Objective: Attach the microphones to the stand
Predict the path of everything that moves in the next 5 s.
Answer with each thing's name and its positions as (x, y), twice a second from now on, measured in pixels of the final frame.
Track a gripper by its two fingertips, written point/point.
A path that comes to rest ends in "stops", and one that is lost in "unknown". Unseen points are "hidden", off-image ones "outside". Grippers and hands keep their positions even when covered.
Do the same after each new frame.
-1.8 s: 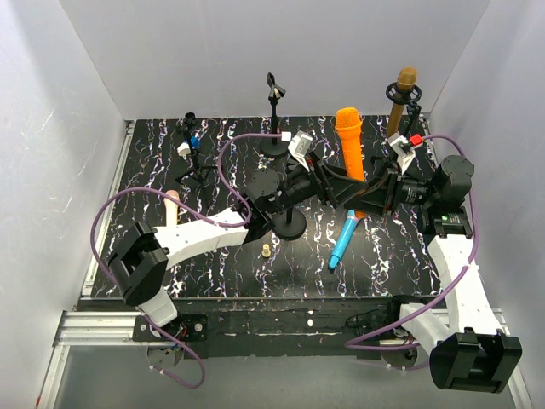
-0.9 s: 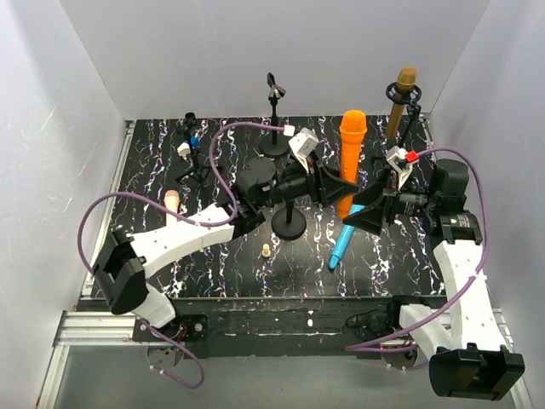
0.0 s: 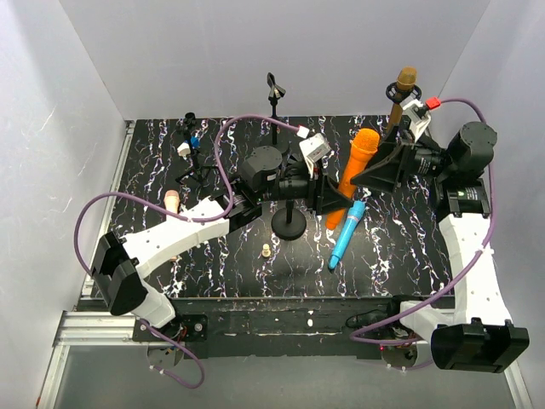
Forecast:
orange microphone: (352, 176) (355, 173) (351, 168) (347, 162) (341, 159) (335, 161) (333, 161) (327, 159) (314, 154) stops
robot's left gripper: (349, 195)/(353, 203) (354, 193)/(358, 200) (317, 168)/(334, 190) (271, 155)/(285, 187) (288, 153)/(291, 185) (299, 150)/(299, 179) (300, 158)/(300, 167) (296, 160)/(297, 169) (293, 157)/(296, 167) (295, 159)/(300, 167) (292, 166)/(309, 187)
robot's right gripper: (350, 177)/(350, 163) (349, 167)/(348, 163) (348, 165)/(349, 158) (340, 159)/(343, 152) (335, 156)/(337, 148) (327, 159)/(329, 151) (326, 160)/(328, 152) (320, 159)/(321, 151) (307, 151)/(309, 143) (308, 152)/(312, 147) (306, 155)/(313, 146)

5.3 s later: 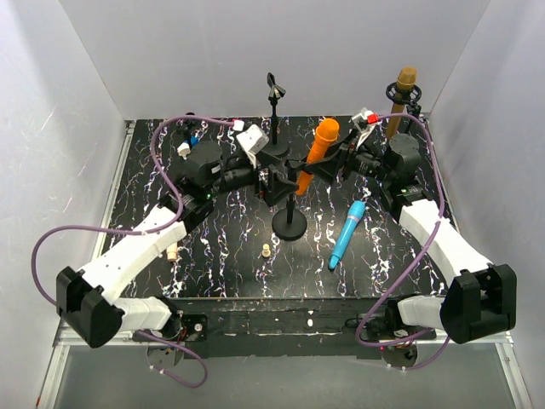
orange microphone: (316, 155) (316, 155) (316, 155) (316, 155) (317, 154) (317, 152) (289, 121) (261, 90) (244, 74) (238, 72) (238, 72)
black round-base microphone stand: (291, 203) (291, 203) (291, 203) (291, 203) (292, 203) (292, 202) (274, 173) (252, 145) (241, 132) stops
robot's left gripper: (281, 162)/(299, 186) (269, 190)/(286, 215) (281, 186)/(294, 206) (290, 184)/(296, 196) (291, 178)/(296, 187) (294, 181)/(295, 183) (272, 151)/(274, 153) (245, 119)/(247, 120) (237, 108)/(240, 109) (227, 104)/(242, 109) (213, 104)/(241, 110)
robot's right gripper: (306, 165)/(317, 152) (313, 184)/(321, 165) (326, 221)/(332, 199) (328, 239)/(331, 219) (331, 239)/(332, 218) (332, 239)/(334, 218) (333, 239)/(334, 218) (333, 240)/(334, 219) (333, 240)/(334, 220) (333, 240)/(334, 220) (337, 240)/(339, 218)

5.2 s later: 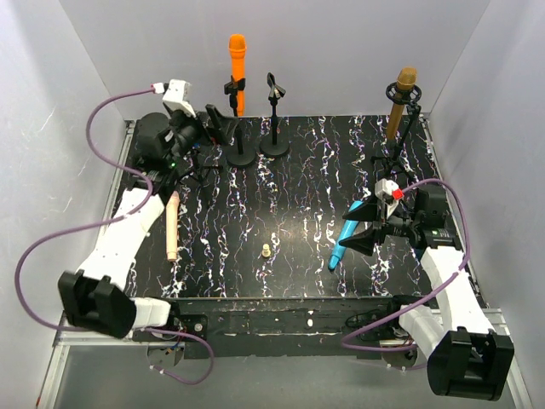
black tripod microphone stand: (195, 156) (195, 156) (195, 156) (203, 156) (220, 157) (255, 175) (280, 196) (284, 202) stops
robot's left gripper: (207, 114)/(236, 118) (174, 179)/(193, 167) (176, 150)/(195, 151) (194, 136)/(197, 137) (214, 138)/(216, 139) (287, 163)/(288, 165) (298, 177)/(299, 180) (286, 175)/(294, 195) (245, 170)/(268, 191) (206, 200)/(235, 212) (198, 206)/(229, 217)
robot's right gripper: (339, 240)/(342, 217) (341, 240)/(345, 216) (341, 240)/(345, 217) (341, 240)/(345, 218) (341, 240)/(345, 219) (342, 239)/(347, 217) (343, 238)/(349, 217) (344, 238)/(349, 217) (345, 237)/(350, 216) (351, 218)/(371, 210) (348, 222)/(362, 226)

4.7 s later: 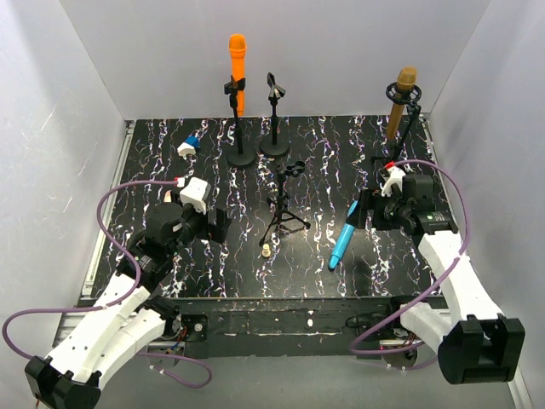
blue microphone: (347, 234) (347, 234) (346, 233) (347, 228) (350, 228) (347, 225) (347, 195) (343, 137) (327, 113) (311, 115) (312, 118)
robot's right gripper: (348, 220)/(370, 220) (343, 225)/(358, 229) (341, 225)/(354, 229) (341, 223)/(350, 225) (343, 224)/(352, 224) (342, 227)/(351, 226) (340, 198)/(348, 196) (330, 135)/(337, 129) (316, 115)/(323, 107) (301, 117)/(307, 109) (301, 120)/(307, 112)

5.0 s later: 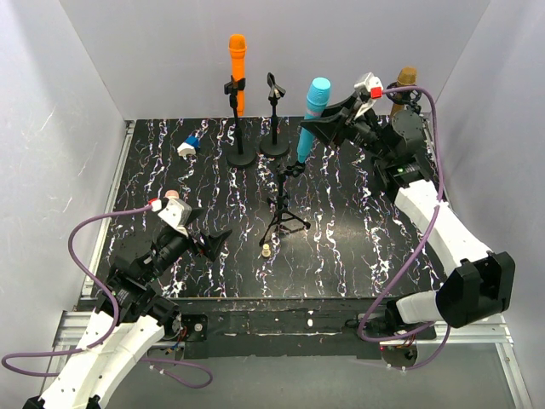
black tripod microphone stand: (284, 202) (284, 202) (283, 205) (283, 205) (283, 205) (283, 205) (283, 205) (283, 205) (283, 205) (283, 204) (252, 179)
blue microphone: (312, 118) (310, 125) (307, 135) (310, 135) (311, 135) (311, 135) (311, 135) (311, 135) (311, 135) (313, 131) (270, 101)
robot's left gripper: (204, 209)/(231, 228) (204, 209)/(231, 228) (204, 209)/(231, 228) (204, 209)/(231, 228) (204, 209)/(231, 228) (223, 209)/(246, 228) (249, 198)/(268, 216) (263, 183)/(279, 207) (277, 178)/(289, 196) (285, 183)/(287, 185) (256, 161)/(258, 162)
robot's right gripper: (301, 121)/(307, 113) (300, 127)/(305, 119) (297, 139)/(303, 130) (301, 141)/(307, 133) (294, 155)/(307, 140) (305, 166)/(316, 149) (326, 216)/(329, 195) (334, 250)/(340, 230) (338, 245)/(344, 225) stops

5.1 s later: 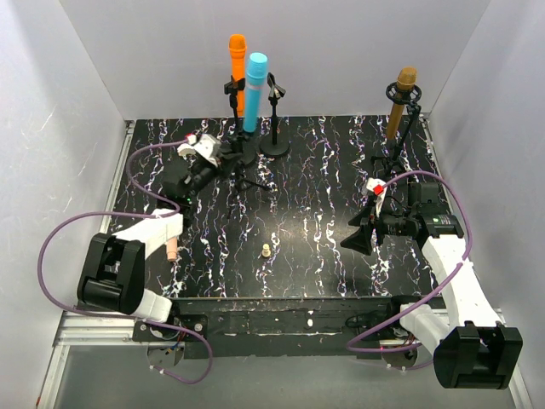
black tripod microphone stand: (241, 170) (207, 146) (200, 145) (193, 145) (188, 145) stops
blue microphone: (254, 90) (208, 66) (199, 66) (190, 67) (179, 65) stops
robot's left gripper: (239, 152)/(241, 153) (203, 128)/(205, 129) (190, 126)/(192, 126) (186, 126)/(189, 127) (178, 132)/(188, 134) (163, 131)/(190, 135) (155, 145)/(184, 141) (189, 200)/(211, 193) (251, 158)/(279, 159) (259, 128)/(283, 134) (254, 136)/(275, 140)

